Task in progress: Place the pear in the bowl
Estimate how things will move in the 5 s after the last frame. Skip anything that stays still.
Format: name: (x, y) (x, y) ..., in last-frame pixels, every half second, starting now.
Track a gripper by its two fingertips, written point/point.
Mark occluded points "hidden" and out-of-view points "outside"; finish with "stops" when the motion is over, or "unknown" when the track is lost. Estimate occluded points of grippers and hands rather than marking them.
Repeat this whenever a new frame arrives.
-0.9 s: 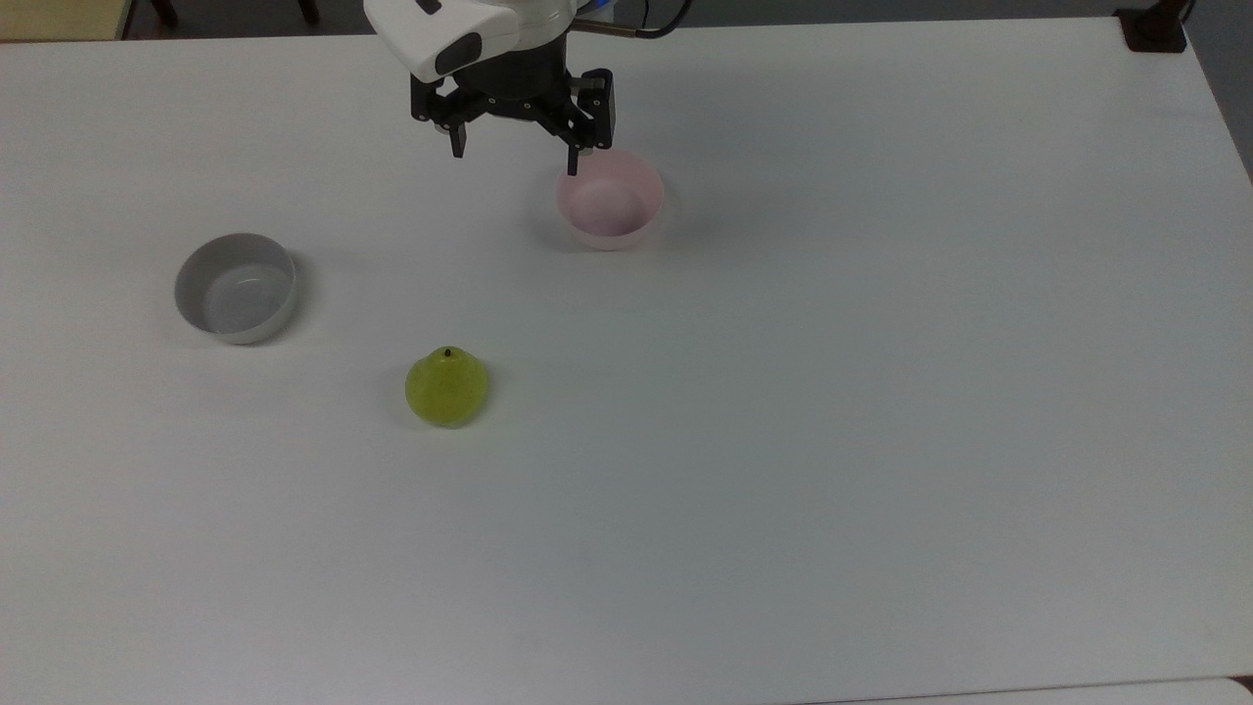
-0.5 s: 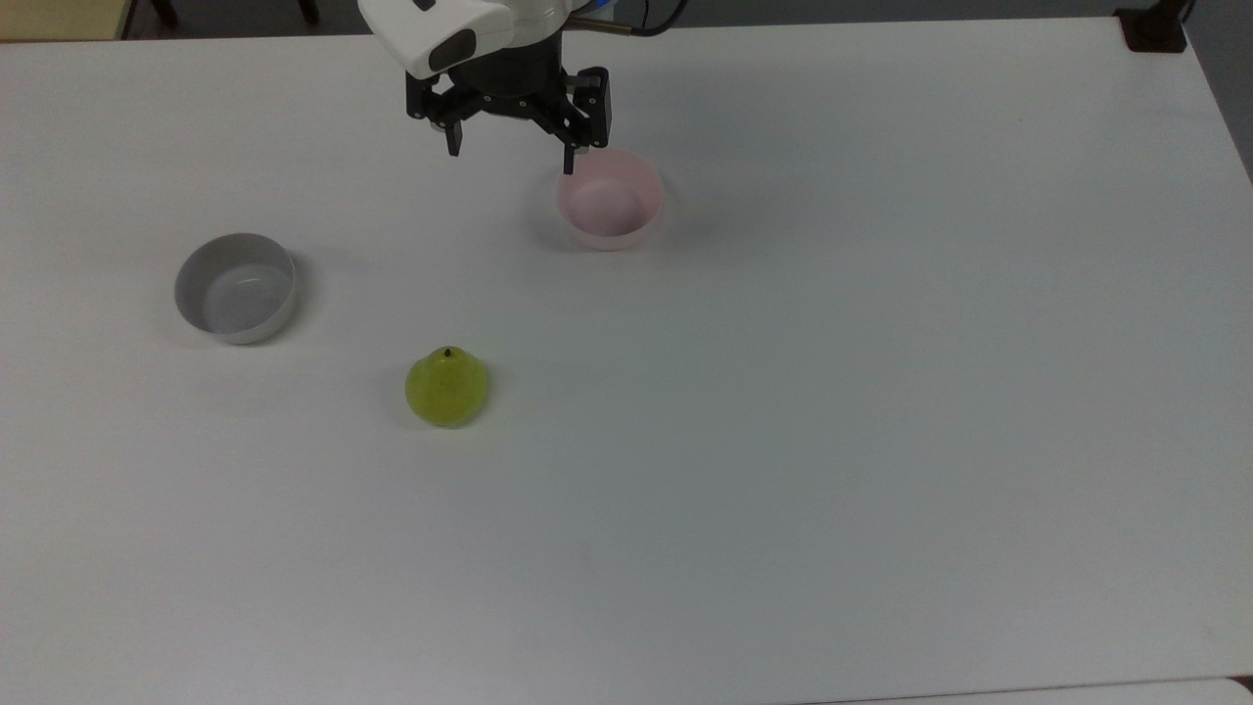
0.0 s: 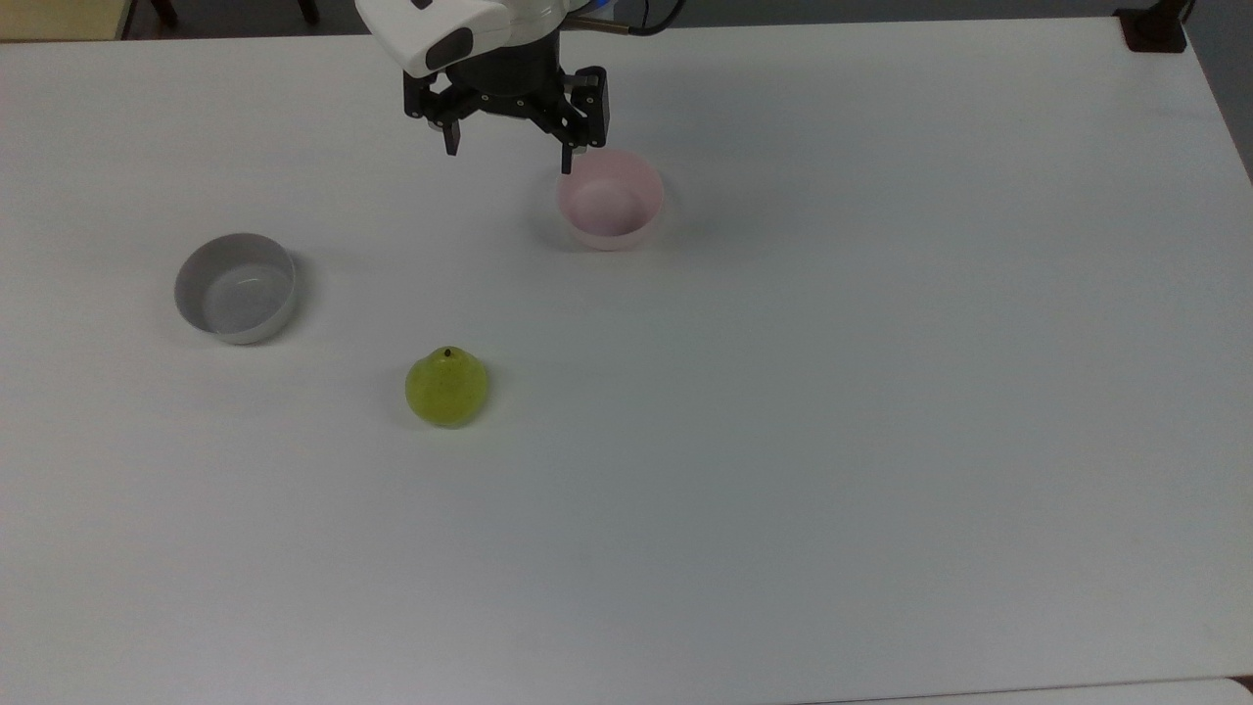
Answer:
gripper: (459, 146)/(561, 163) (458, 146)/(560, 163) (458, 146)/(560, 163) (459, 146)/(561, 163) (457, 149)/(561, 160) (439, 207)/(541, 209) (403, 290)/(500, 295) (400, 338)/(493, 342) (405, 364)/(490, 366) (408, 376)/(478, 378) (415, 380)/(468, 381)

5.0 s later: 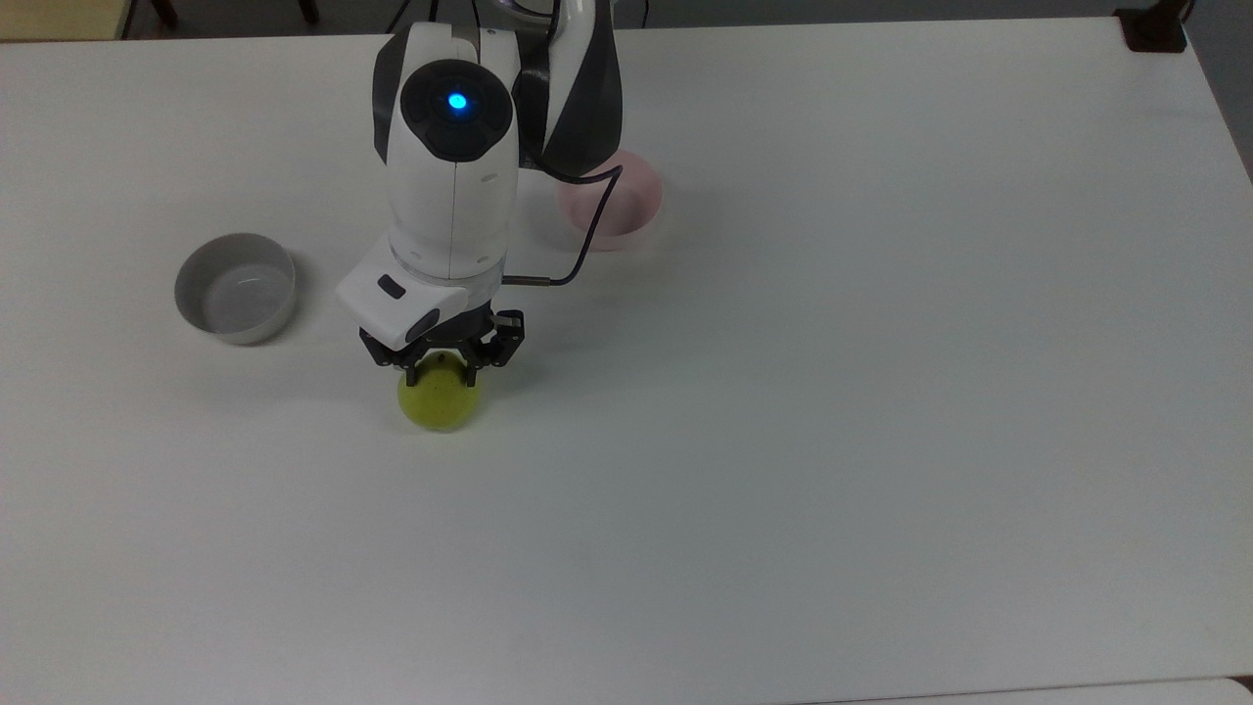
green pear: (439, 392) (439, 392) (439, 382) (447, 351) (499, 285) (568, 213) (606, 180) (613, 186) stops
gripper: (415, 380)/(468, 381) (415, 380)/(468, 381) (416, 369)/(467, 371) (415, 348)/(467, 349) (479, 276)/(531, 274) (553, 194)/(602, 188) (601, 170)/(642, 162) (608, 182)/(648, 173) (605, 193)/(651, 183) (588, 177)/(665, 164) (555, 148)/(647, 145)

